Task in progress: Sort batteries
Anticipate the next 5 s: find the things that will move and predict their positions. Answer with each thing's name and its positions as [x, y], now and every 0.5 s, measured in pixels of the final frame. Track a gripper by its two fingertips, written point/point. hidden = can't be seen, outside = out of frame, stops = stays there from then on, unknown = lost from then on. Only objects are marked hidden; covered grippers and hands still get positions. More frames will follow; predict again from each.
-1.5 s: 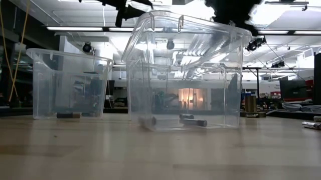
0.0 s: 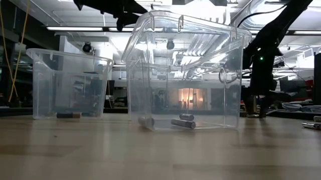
silver and black battery: [253, 116] hidden hidden hidden [171, 122] stops
silver and black battery: [312, 125] [312, 125] [312, 125] [312, 125] [312, 125] [312, 125] [310, 125] [305, 124] [303, 124] [304, 124] hidden
robot's left gripper: [146, 20]/[147, 13] [145, 23]/[146, 16] [147, 16]/[149, 8] [156, 17]/[158, 8] stops
robot's right gripper: [251, 117]/[260, 120] [258, 118]/[259, 119] [207, 51]/[208, 51] [191, 31]/[193, 38] [256, 35]/[266, 43] [305, 106]/outside [310, 130]/outside [281, 65]/[281, 65] [274, 69]/[279, 70] [294, 123]/[312, 124] [316, 125]/[317, 125]

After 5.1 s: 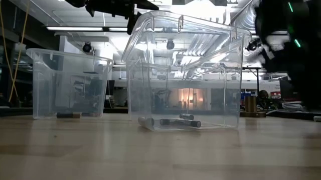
silver and black battery: hidden hidden [169, 116] [153, 120] [149, 120] stops
silver and black battery: hidden hidden hidden hidden hidden hidden hidden [164, 115] [169, 116] [173, 116] [174, 116]
robot's left gripper: [157, 18]/[159, 9] [156, 18]/[158, 10] [157, 17]/[158, 8] [147, 27]/[145, 15] [149, 32]/[150, 23] [152, 28]/[153, 19] outside outside outside stops
robot's right gripper: [312, 111]/[313, 111] [195, 27]/[195, 27] [199, 10]/[206, 24] outside outside outside [306, 56]/[306, 57] [191, 41]/[193, 46] [218, 6]/[221, 20] outside outside

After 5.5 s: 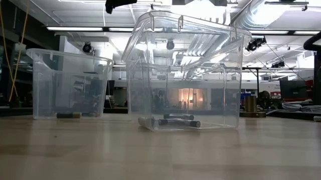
robot's right gripper: outside outside [193, 18]/[194, 19] [173, 53]/[173, 54] [174, 32]/[179, 41] [249, 56]/[254, 56] [311, 108]/[319, 103] [309, 115]/[319, 109] [304, 125]/[314, 123] [290, 105]/[300, 104] outside

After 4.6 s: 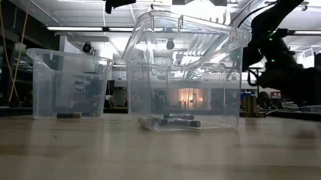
silver and black battery: hidden hidden hidden hidden hidden [185, 46] [177, 118] stops
robot's right gripper: [303, 106]/[313, 104] outside outside outside [240, 79]/[241, 79] [179, 41]/[181, 46] [219, 37]/[224, 44] outside outside outside outside

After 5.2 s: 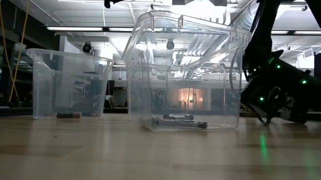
clear plastic bin: [186, 71] [186, 71] [186, 71] [186, 71] [186, 71] [186, 71] [186, 71] [186, 71] [186, 71] [220, 66] [200, 67]
silver and black battery: [168, 122] [168, 122] [168, 122] [168, 122] [168, 122] [168, 122] [168, 122] [168, 122] [168, 122] [176, 98] [183, 122]
silver and black battery: [149, 120] [149, 120] [149, 120] [149, 120] [149, 120] [149, 120] [149, 120] [149, 120] [149, 120] [167, 91] [170, 120]
silver and black battery: [193, 124] [193, 124] [193, 124] [193, 124] [193, 124] [193, 124] [193, 124] [193, 124] [193, 124] [197, 105] [217, 128]
silver and black battery: [187, 116] [187, 116] [187, 116] [187, 116] [187, 116] [187, 116] [187, 116] [187, 116] [187, 116] [195, 102] [233, 124]
silver and black battery: [146, 122] [146, 122] [146, 122] [146, 122] [146, 122] [146, 122] [146, 122] [146, 122] [146, 122] [188, 119] [215, 121]
silver and black battery: [174, 116] [174, 116] [174, 116] [174, 116] [174, 116] [174, 116] [174, 116] [174, 116] [174, 116] [184, 101] [197, 120]
silver and black battery: [177, 118] [177, 118] [177, 118] [177, 118] [177, 118] [177, 118] [177, 118] [177, 118] [177, 118] [180, 99] [180, 117]
silver and black battery: hidden hidden hidden hidden hidden hidden hidden [296, 123] [275, 123] [296, 118] hidden
robot's right gripper: outside outside outside outside outside outside [301, 115]/[301, 115] [261, 104]/[262, 104] [263, 121]/[276, 121] [292, 119]/[294, 118] [236, 71]/[236, 71]

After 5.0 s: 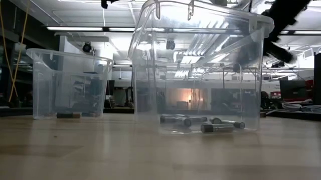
clear plastic bin: [200, 67] [200, 67] [200, 67] [200, 67] [200, 67] [200, 67] [200, 67] [200, 67] [197, 67] [204, 70] [211, 72]
clear plastic bin: [70, 84] [70, 84] [70, 84] [68, 82] [64, 78] [62, 75] [62, 75] [62, 75] [69, 75] [85, 76] [93, 76]
silver and black battery: [183, 122] [182, 122] [182, 122] [182, 122] [182, 122] [182, 122] [182, 122] [182, 122] [181, 121] [198, 120] [213, 120]
silver and black battery: [170, 120] [170, 120] [170, 120] [170, 120] [170, 120] [170, 120] [170, 120] [170, 120] [167, 119] [179, 117] [192, 118]
silver and black battery: [217, 128] [215, 127] [216, 128] [217, 128] [217, 128] [217, 128] [217, 128] [217, 128] [207, 127] [212, 125] [222, 125]
silver and black battery: [233, 124] [235, 124] [235, 124] [235, 124] [235, 124] [235, 124] [235, 124] [235, 124] [230, 125] [237, 125] [246, 125]
silver and black battery: [215, 121] [215, 121] [215, 121] [215, 121] [215, 121] [215, 121] [215, 121] [215, 121] [212, 121] [221, 121] [231, 121]
silver and black battery: [197, 120] [191, 119] [191, 119] [191, 119] [191, 119] [191, 119] [191, 119] [191, 119] [193, 119] [199, 119] [203, 119]
silver and black battery: [180, 117] [178, 118] [179, 118] [180, 118] [180, 118] [180, 118] [180, 118] [180, 118] [181, 119] [204, 119] [221, 120]
silver and black battery: hidden [163, 118] [162, 119] [163, 119] [166, 118] [171, 117] [175, 116] [173, 117] [170, 117] [166, 116] [167, 117]
black and copper battery: [69, 116] [69, 116] [69, 116] [65, 116] [54, 118] [47, 120] [45, 120] [45, 120] [56, 120] [77, 120] [86, 120]
black and copper battery: [90, 114] [90, 114] [90, 114] [90, 115] [91, 117] [91, 118] [91, 118] [91, 118] [97, 118] [112, 118] [122, 118]
robot's left gripper: outside outside [116, 1]/outside [78, 61]/[78, 61] [105, 71]/[105, 71] [93, 42]/[93, 42] [73, 38]/[73, 38] [27, 32]/[27, 32] [37, 68]/[37, 68] [56, 68]/[56, 68] [54, 67]/[54, 67]
robot's right gripper: [236, 71]/[236, 71] [189, 25]/[190, 28] outside/[182, 12] [213, 22]/[214, 22] [235, 30]/[235, 30] [242, 30]/[242, 30] [246, 39]/[246, 39] [251, 56]/[251, 56] [227, 45]/[227, 45] [220, 52]/[220, 52] [238, 33]/[238, 33]

